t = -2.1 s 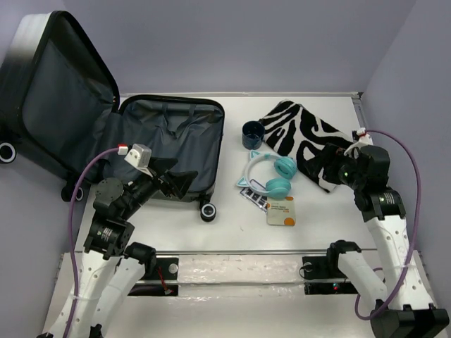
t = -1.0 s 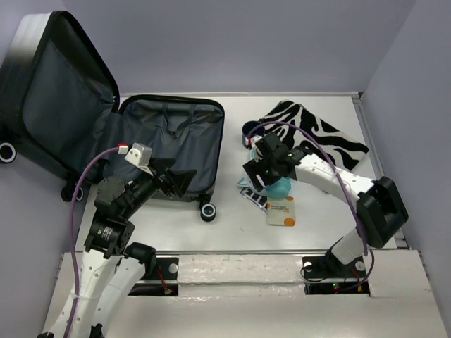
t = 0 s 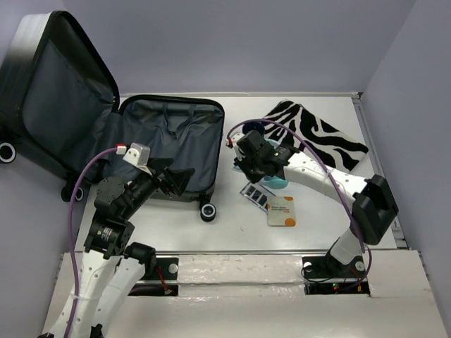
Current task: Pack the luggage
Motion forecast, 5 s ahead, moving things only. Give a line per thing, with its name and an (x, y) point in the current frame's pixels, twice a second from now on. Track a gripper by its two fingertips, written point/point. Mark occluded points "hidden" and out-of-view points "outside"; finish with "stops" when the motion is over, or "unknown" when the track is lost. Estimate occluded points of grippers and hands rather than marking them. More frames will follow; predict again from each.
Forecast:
teal cat-ear headphones: (263, 163) (197, 121) (156, 142) stops
dark blue mug: (254, 134) hidden hidden (254, 134) (244, 132) (213, 125) (201, 134) (196, 150) (193, 161) (195, 165) (195, 165)
robot's left gripper: (173, 159)/(194, 167) (150, 158)/(174, 158) (147, 158)/(171, 158) (148, 158)/(172, 158) (150, 158)/(174, 159) (151, 159)/(174, 159) (150, 159)/(174, 159) (150, 159)/(174, 160) (150, 159)/(174, 160) (194, 163)/(210, 169) (253, 218)/(268, 221)
robot's right gripper: (248, 177)/(250, 175) (180, 137)/(182, 135) (188, 142)/(203, 132) (262, 122)/(280, 122) (260, 133)/(261, 133) (238, 119)/(240, 119) (203, 129)/(204, 128) (198, 143)/(201, 140) (202, 142)/(217, 133) (286, 174)/(302, 176) (293, 178)/(304, 183)

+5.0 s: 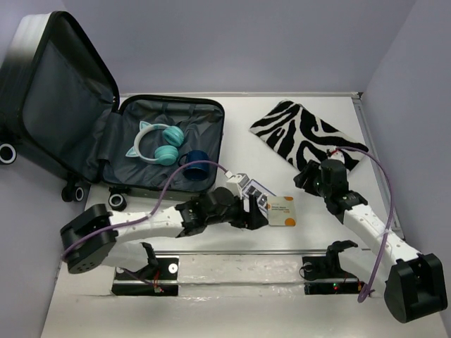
cream packet with orange dots: (280, 211) (281, 210) (284, 209) (270, 207) (199, 164) (164, 164) (159, 177) stops
flat pack of hairpins: (264, 199) (264, 199) (264, 199) (264, 199) (264, 199) (264, 199) (263, 198) (261, 196) (256, 192) (256, 192) (264, 186)
robot's left gripper: (252, 216)/(268, 220) (270, 221)/(280, 220) (274, 218)/(274, 218) (270, 202)/(270, 202) (200, 161)/(200, 161) (168, 154)/(168, 154) (166, 157)/(185, 146) (175, 154)/(193, 148) (226, 181)/(247, 184) (233, 183)/(254, 187) (233, 173)/(254, 175)
robot's right gripper: (294, 178)/(305, 182) (290, 181)/(300, 184) (290, 181)/(299, 184) (291, 176)/(302, 178) (284, 186)/(295, 187) (274, 213)/(284, 216) (270, 210)/(279, 215) (275, 203)/(282, 209) (274, 201)/(274, 202) (274, 199)/(274, 199) (278, 184)/(278, 184)

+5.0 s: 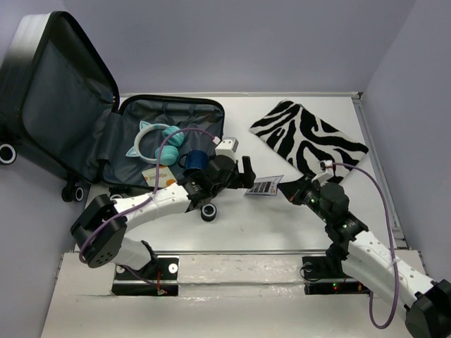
flat pack of hairpins: (264, 186) (278, 206) (278, 206) (278, 206) (278, 207) (277, 211) (269, 210) (251, 186) (240, 195) stops
robot's left gripper: (233, 173)/(254, 175) (216, 165)/(237, 165) (222, 173)/(242, 175) (243, 193)/(261, 200) (261, 198)/(271, 204) (262, 204)/(265, 206) (256, 208)/(256, 208) (249, 176)/(249, 176) (229, 158)/(229, 158) (215, 163)/(215, 163) (203, 163)/(204, 163)
robot's right gripper: (278, 184)/(278, 184) (273, 156)/(273, 156) (268, 168)/(280, 169) (278, 186)/(291, 187) (278, 189)/(291, 190) (277, 189)/(291, 190) (277, 188)/(291, 190) (274, 185)/(292, 187) (262, 186)/(280, 186) (231, 214)/(246, 214) (229, 206)/(234, 210)

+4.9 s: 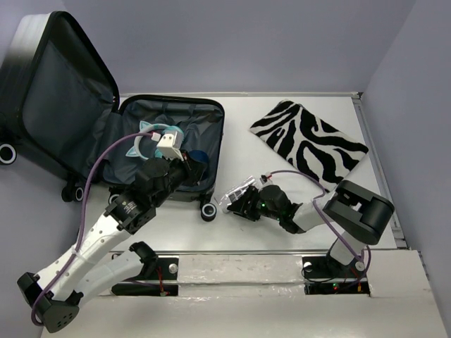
flat pack of hairpins: (240, 195) (243, 186) (246, 181) (248, 180) (247, 178) (244, 170) (256, 170) (180, 161) (161, 164) (154, 166) (154, 166)
robot's left gripper: (204, 163)/(205, 163) (192, 162)/(203, 163) (192, 163)/(204, 164) (194, 164)/(207, 166) (191, 164)/(203, 166) (192, 164)/(202, 166) (189, 163)/(199, 165) (155, 159)/(170, 159) (167, 160)/(184, 161) (177, 162)/(194, 165) (180, 162)/(197, 166)
robot's right gripper: (228, 207)/(234, 211) (232, 199)/(235, 201) (249, 187)/(249, 187) (230, 185)/(245, 170) (235, 193)/(242, 173) (237, 176)/(238, 175) (252, 171)/(252, 171) (168, 143)/(184, 129) (287, 125)/(287, 125) (350, 159)/(364, 178) (335, 163)/(336, 165)

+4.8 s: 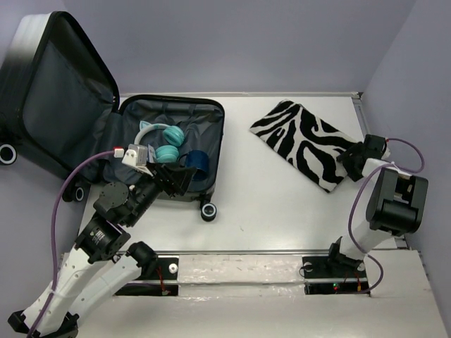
zebra-print towel: (309, 144) (310, 159) (310, 162) (311, 163) (311, 163) (311, 162) (279, 129) (190, 129) (165, 149) stops
robot's left gripper: (180, 162)/(196, 166) (191, 162)/(205, 166) (248, 160)/(268, 165) (264, 137)/(284, 138) (262, 138)/(280, 136) (277, 134)/(277, 134) (271, 89)/(271, 89) (126, 68)/(128, 67) (99, 117)/(121, 103) (62, 188)/(80, 164) (51, 181)/(64, 161)
robot's right gripper: (339, 160)/(347, 173) (332, 183)/(332, 184) (339, 189)/(339, 190) (335, 184)/(335, 184) (333, 182)/(333, 183) (331, 182)/(331, 183) (311, 151)/(311, 151) (209, 111)/(210, 111) (187, 138)/(200, 137) (208, 113)/(223, 106) (222, 155)/(238, 144)

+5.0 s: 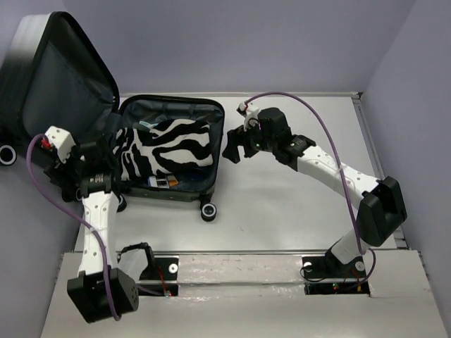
dark blue mug: (195, 165) (202, 163) (209, 161) (214, 161) hidden hidden hidden hidden hidden hidden hidden
cream packet with orange dots: (159, 177) (168, 176) (177, 175) (183, 177) (190, 175) (193, 174) (193, 174) (202, 182) hidden hidden hidden
flat pack of hairpins: (156, 169) (165, 168) (174, 168) (180, 170) (187, 168) (190, 167) (190, 167) (198, 176) hidden hidden hidden
zebra-print towel: (164, 149) (172, 147) (180, 146) (185, 147) hidden hidden hidden hidden hidden hidden hidden
space-print wheeled suitcase: (109, 121) (123, 121) (136, 122) (167, 127) (189, 134) (197, 137) (197, 137) (203, 143) (215, 152) (221, 156) (221, 156)
robot's left gripper: (51, 181)/(64, 161) (58, 158)/(58, 157) (93, 161)/(95, 160) (134, 164)/(138, 164) (234, 137)/(259, 159) (163, 89)/(184, 86) (123, 130)/(133, 118) (136, 154)/(144, 143) (148, 184)/(159, 173) (143, 163)/(158, 153) (134, 104)/(150, 92)
robot's right gripper: (222, 155)/(238, 144) (219, 163)/(235, 157) (230, 162)/(235, 161) (236, 162)/(242, 161) (264, 160)/(274, 161) (277, 154)/(277, 154) (264, 138)/(265, 138) (255, 144)/(263, 144) (281, 141)/(301, 139) (277, 170)/(297, 164) (290, 153)/(291, 153)

